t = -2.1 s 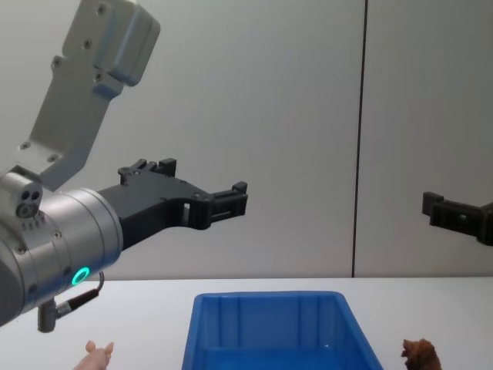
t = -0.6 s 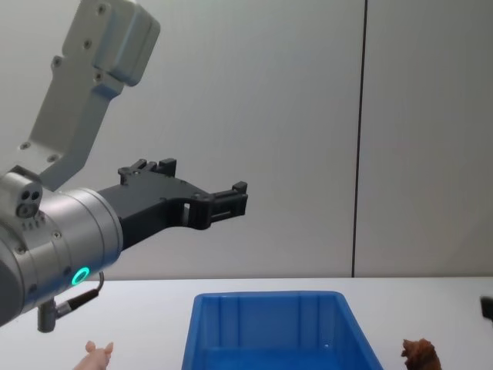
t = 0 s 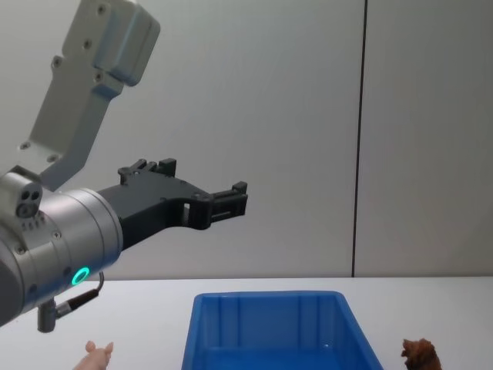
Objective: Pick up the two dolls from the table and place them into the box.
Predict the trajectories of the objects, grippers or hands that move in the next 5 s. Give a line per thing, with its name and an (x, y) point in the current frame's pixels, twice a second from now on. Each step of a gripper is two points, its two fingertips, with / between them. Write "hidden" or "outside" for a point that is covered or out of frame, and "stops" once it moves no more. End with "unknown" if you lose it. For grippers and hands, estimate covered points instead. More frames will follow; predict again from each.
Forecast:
blue toy figure: hidden hidden hidden (479, 324) (417, 275) (333, 284) (306, 326) (278, 368) stops
right gripper: outside outside outside (465, 339)/(485, 327) (397, 291)/(432, 281) (320, 295)/(357, 281) (312, 311)/(357, 286) (303, 328)/(357, 290) (383, 352)/(437, 318) (457, 359)/(484, 325) (475, 368)/(491, 338)

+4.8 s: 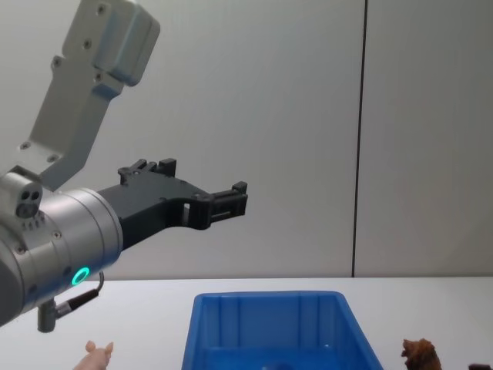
blue toy figure: (277, 368) (277, 368) (277, 368) (277, 368) (277, 368) (251, 360) (245, 356) (248, 364) (253, 368) (257, 368) (259, 368)
brown toy animal: (424, 362) (424, 362) (425, 358) (402, 288) (350, 259) (300, 368) hidden hidden hidden hidden hidden
left gripper: (169, 164)/(241, 187) (169, 164)/(241, 187) (169, 164)/(241, 187) (169, 164)/(241, 187) (169, 164)/(241, 187) (169, 164)/(241, 187) (168, 164)/(240, 188) (163, 166)/(235, 190) (137, 184)/(211, 208) (87, 234)/(163, 256) (47, 294)/(124, 314)
right gripper: (475, 368)/(491, 338) outside (445, 368)/(479, 368) (405, 305)/(437, 295) (346, 271)/(373, 255) (300, 281)/(336, 259) (325, 292)/(374, 260) (377, 304)/(426, 271) (413, 314)/(462, 280) (419, 316)/(468, 282) (422, 317)/(470, 282)

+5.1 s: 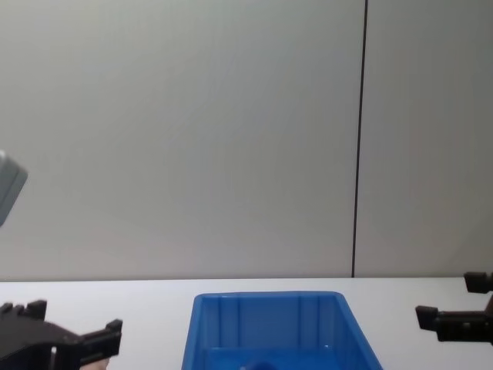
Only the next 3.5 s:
pink toy pig: (93, 362) (94, 362) (95, 362) (101, 353) (123, 307) (180, 280) (288, 337) (278, 346)
left gripper: (39, 306)/(116, 325) outside outside outside outside (150, 265)/(181, 276) (197, 237)/(250, 253) (203, 220)/(271, 241)

